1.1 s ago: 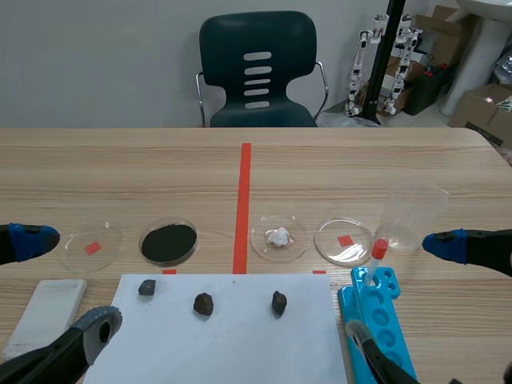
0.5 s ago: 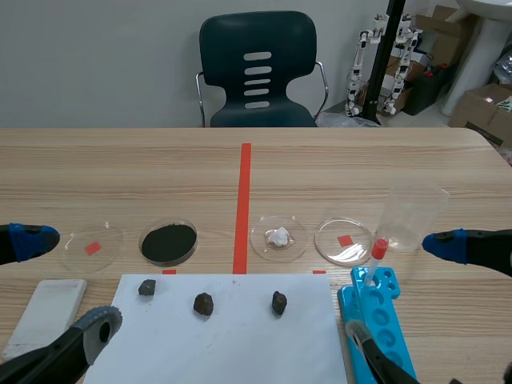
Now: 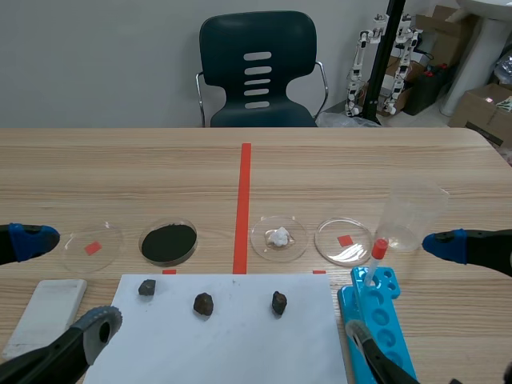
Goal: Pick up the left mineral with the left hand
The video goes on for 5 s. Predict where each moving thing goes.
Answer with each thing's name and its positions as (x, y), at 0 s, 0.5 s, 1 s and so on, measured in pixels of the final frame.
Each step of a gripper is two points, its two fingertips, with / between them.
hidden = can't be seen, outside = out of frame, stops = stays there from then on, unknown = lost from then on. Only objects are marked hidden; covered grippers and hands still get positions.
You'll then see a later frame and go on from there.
robot's left gripper: (50, 242)/(102, 305) (61, 260)/(111, 324) (78, 252)/(142, 277) (96, 269)/(162, 264) (114, 276)/(177, 263) (112, 283)/(175, 274) (116, 280)/(179, 273) (111, 287)/(174, 280) (125, 286)/(160, 282) (128, 284)/(157, 281) (134, 284)/(163, 281)

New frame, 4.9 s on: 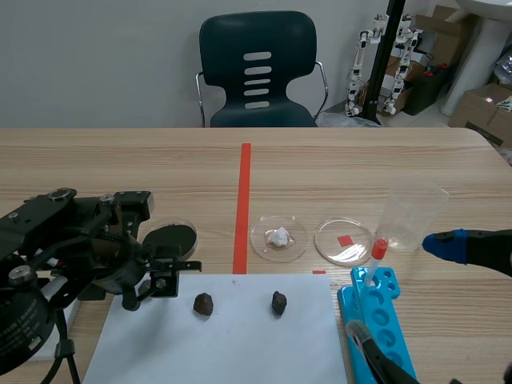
small dark grey mineral: (147, 288) (147, 288) hidden hidden hidden (145, 225) (137, 248) (121, 262) stops
robot's left gripper: (134, 284)/(163, 281) (137, 283)/(159, 281) (143, 283)/(154, 282) (141, 280)/(152, 279) (127, 237)/(138, 236) (132, 207)/(143, 211) (127, 248)/(138, 258) (108, 255)/(119, 266) stops

